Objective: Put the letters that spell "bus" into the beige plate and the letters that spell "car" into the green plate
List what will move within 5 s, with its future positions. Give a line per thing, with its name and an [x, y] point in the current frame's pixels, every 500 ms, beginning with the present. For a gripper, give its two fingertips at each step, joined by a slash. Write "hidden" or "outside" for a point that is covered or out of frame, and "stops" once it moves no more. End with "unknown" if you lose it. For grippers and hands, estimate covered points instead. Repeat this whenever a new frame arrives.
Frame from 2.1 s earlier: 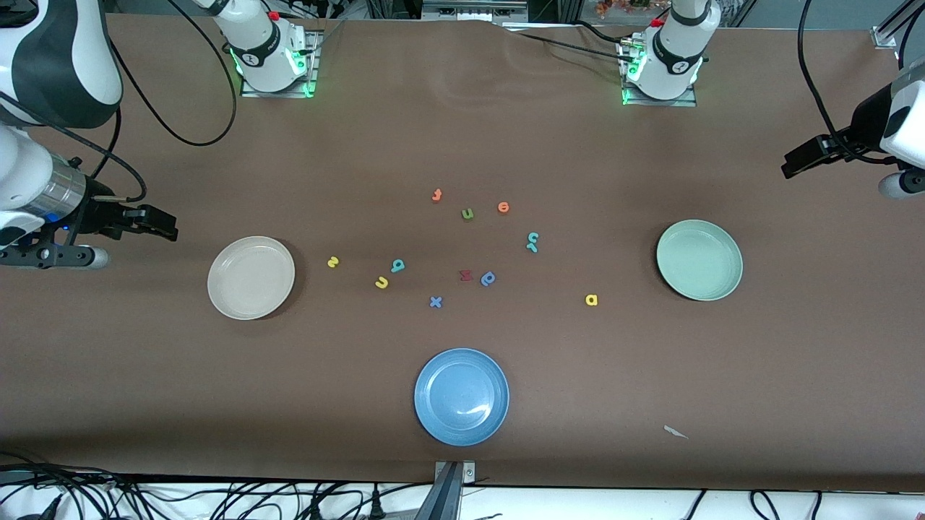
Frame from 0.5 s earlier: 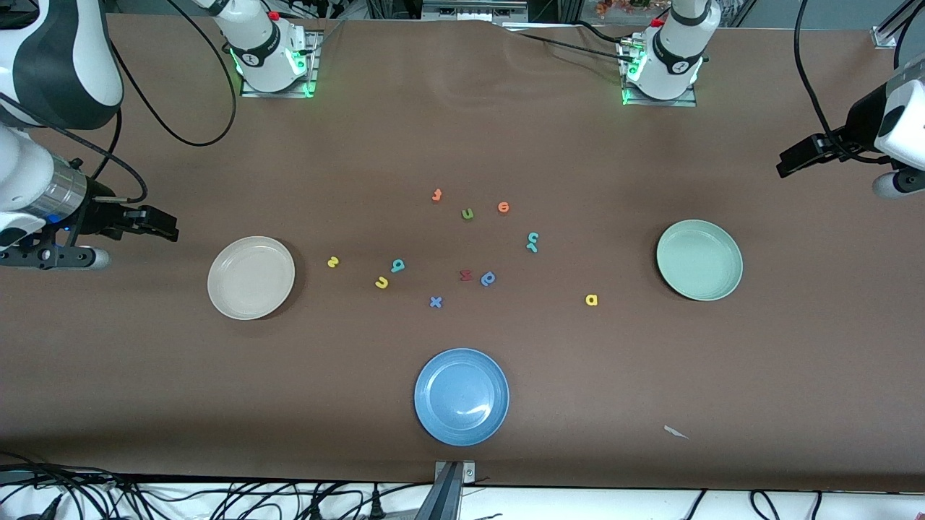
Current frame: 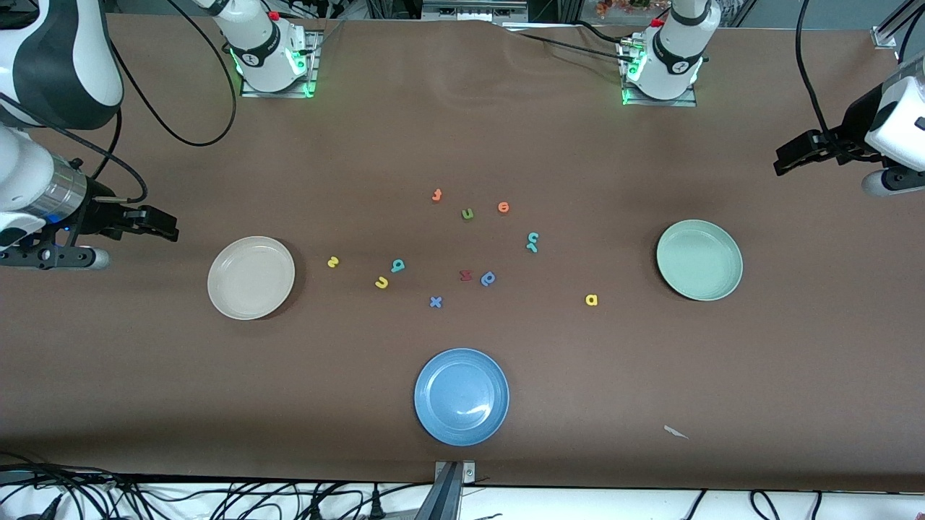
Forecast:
robot's left gripper: [776, 169]/[832, 160] [776, 168]/[833, 161] [777, 168]/[834, 161] [778, 168]/[835, 161] [778, 168]/[835, 161] [778, 168]/[835, 161] [778, 168]/[835, 161] [778, 168]/[835, 161] [769, 173]/[826, 166] [758, 172]/[815, 167] [711, 186]/[765, 186]
robot's right gripper: [124, 236]/[175, 237] [124, 236]/[175, 237] [124, 236]/[175, 237] [124, 236]/[175, 237] [124, 236]/[175, 237] [124, 236]/[175, 237] [124, 236]/[175, 237] [130, 239]/[181, 240] [203, 245]/[251, 252] [271, 257]/[313, 269] [285, 258]/[323, 269]

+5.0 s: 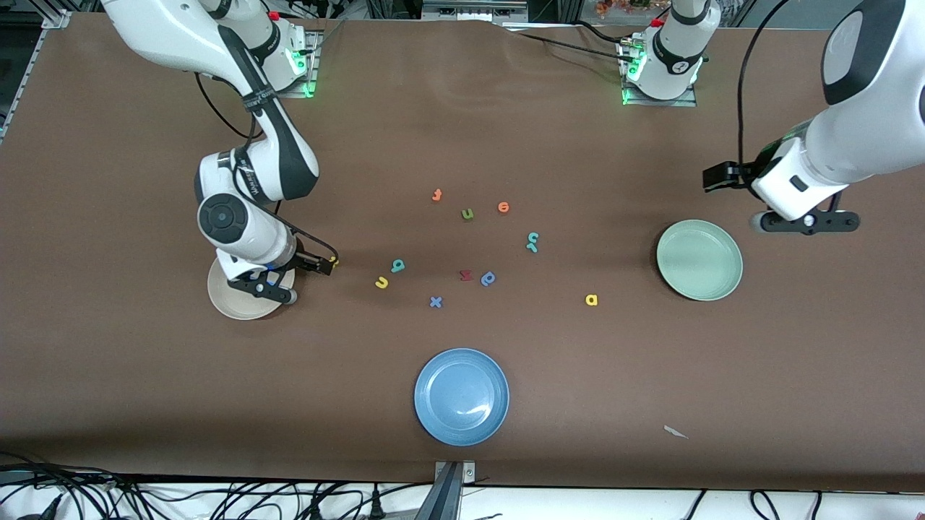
robot's left gripper: [708, 186]/[761, 186] [643, 200]/[689, 205] [597, 222]/[640, 227] [550, 236]/[589, 237] [516, 241]/[552, 240] [515, 242]/[550, 241] [519, 244]/[546, 243] [520, 244]/[541, 244] [523, 244]/[533, 244] [528, 249]/[535, 249] [540, 259]/[547, 259]
robot's right gripper: [287, 259]/[324, 270] [308, 257]/[342, 269] [315, 263]/[346, 274] [318, 261]/[344, 270] [325, 263]/[340, 268] [329, 265]/[336, 267] [321, 264]/[329, 267] [251, 275]/[260, 276] [213, 284]/[222, 284] [212, 286]/[234, 286] [254, 283]/[293, 289]

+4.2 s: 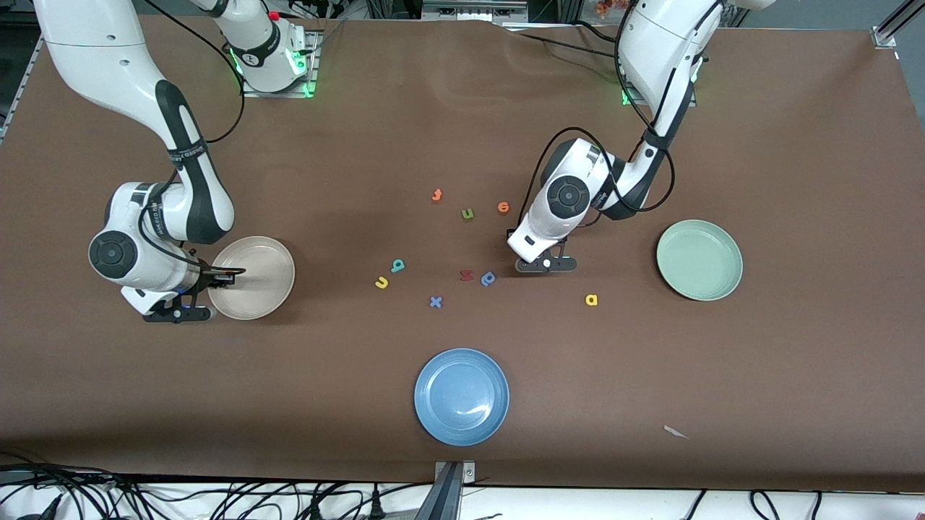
robot's left gripper: [523, 244]/[533, 244] [533, 255]/[541, 254] [555, 262]/[563, 262] [632, 260]/[640, 261] [681, 250]/[690, 251] [707, 256]/[716, 257] [699, 249]/[722, 253] [673, 247]/[698, 251] [617, 240]/[643, 244] [587, 261]/[614, 265] [571, 282]/[597, 286]
robot's right gripper: [218, 285]/[227, 285] [215, 288]/[249, 288] [277, 281]/[315, 289] [340, 283]/[376, 292] [361, 275]/[393, 291] [366, 273]/[394, 289] [374, 276]/[392, 287] [380, 279]/[389, 285] [361, 277]/[371, 282] [265, 275]/[277, 278] [246, 274]/[257, 275]

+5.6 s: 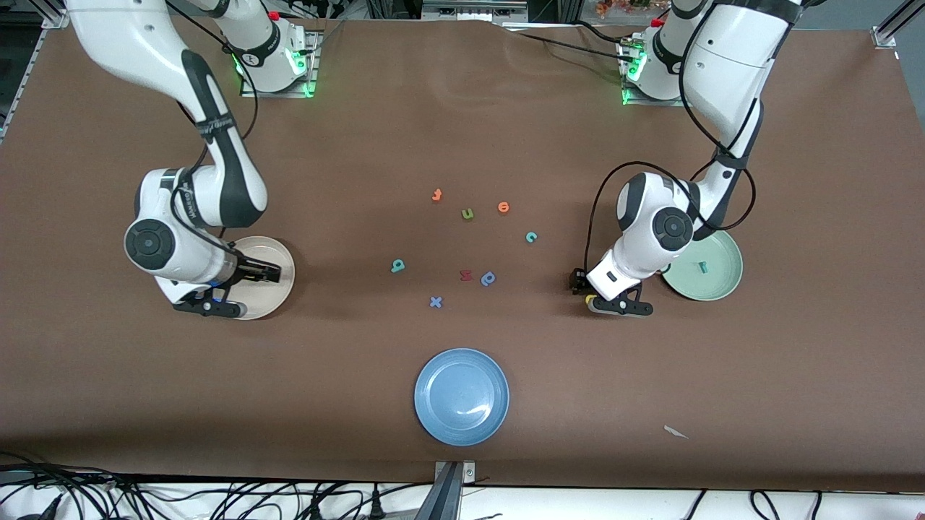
teal letter b: [397, 266] [397, 266] hidden hidden hidden hidden hidden hidden hidden hidden [262, 272]
yellow letter a: [591, 299] [591, 299] [595, 298] [598, 298] hidden hidden [692, 259] stops
robot's left gripper: [574, 290]/[601, 294] [578, 297]/[596, 299] [582, 298]/[592, 299] [591, 293]/[601, 295] [657, 273]/[668, 276] [694, 246]/[706, 251] [689, 243]/[711, 252] [671, 241]/[700, 253] [594, 228]/[621, 238] [531, 213]/[559, 220] [521, 218]/[547, 225]
robot's right gripper: [235, 273]/[273, 278] [315, 260]/[352, 274] [377, 257]/[413, 266] [377, 262]/[410, 268] [388, 264]/[409, 267] [394, 265]/[406, 267] [369, 271]/[381, 273] [284, 277]/[297, 278] [251, 273]/[263, 273] [237, 277]/[272, 277] [161, 269]/[209, 273]

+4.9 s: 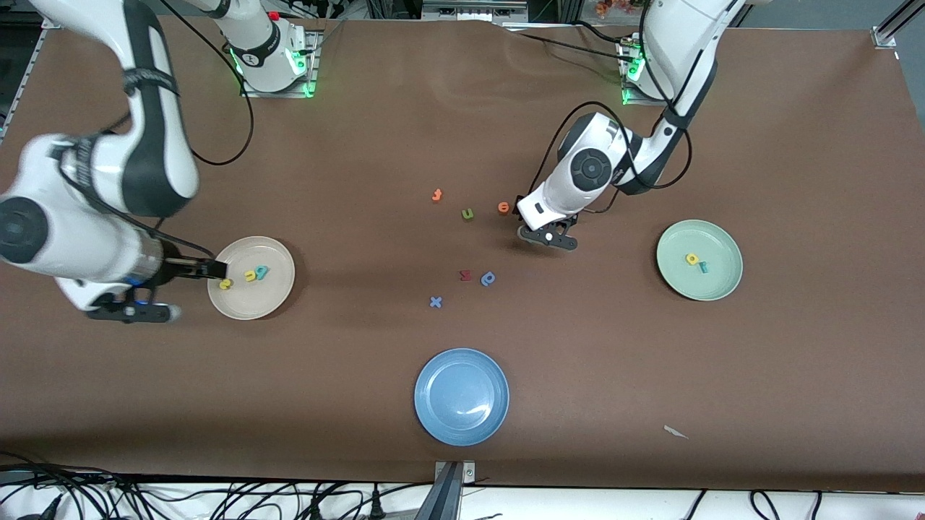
robot's left gripper: [521, 216]/[547, 224] [519, 220]/[546, 228] [518, 223]/[541, 230] [516, 226]/[539, 234] [520, 230]/[535, 236] [522, 232]/[532, 236] [531, 241]/[541, 245] [611, 259]/[622, 264] [687, 250]/[697, 256] [700, 249]/[711, 255] [697, 243]/[727, 260]
robot's right gripper: [179, 272]/[225, 275] [127, 258]/[178, 263] [129, 255]/[180, 259] [114, 256]/[165, 260] [110, 245]/[160, 248] stops

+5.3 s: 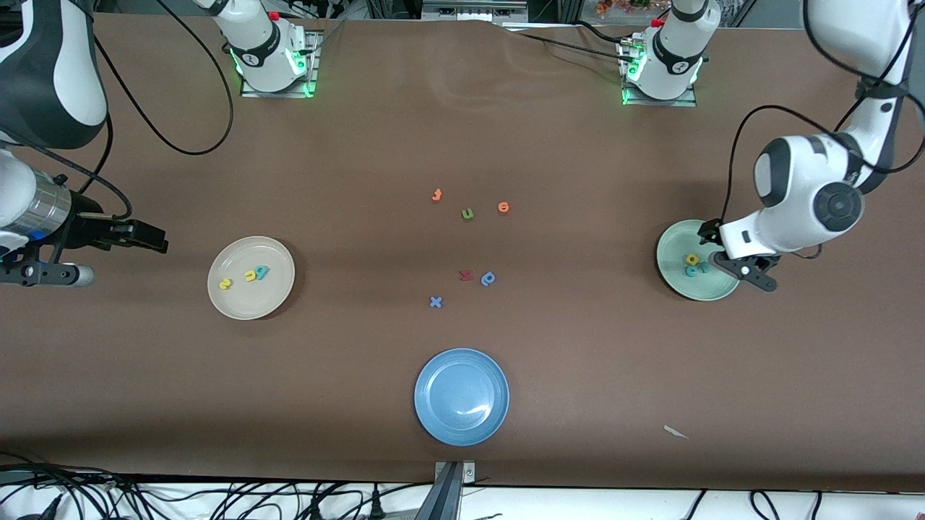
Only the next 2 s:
robot's left gripper: [703, 242]/[738, 261] [725, 230]/[767, 251] [758, 172]/[810, 194] [788, 126]/[850, 147] [790, 149]/[852, 162]

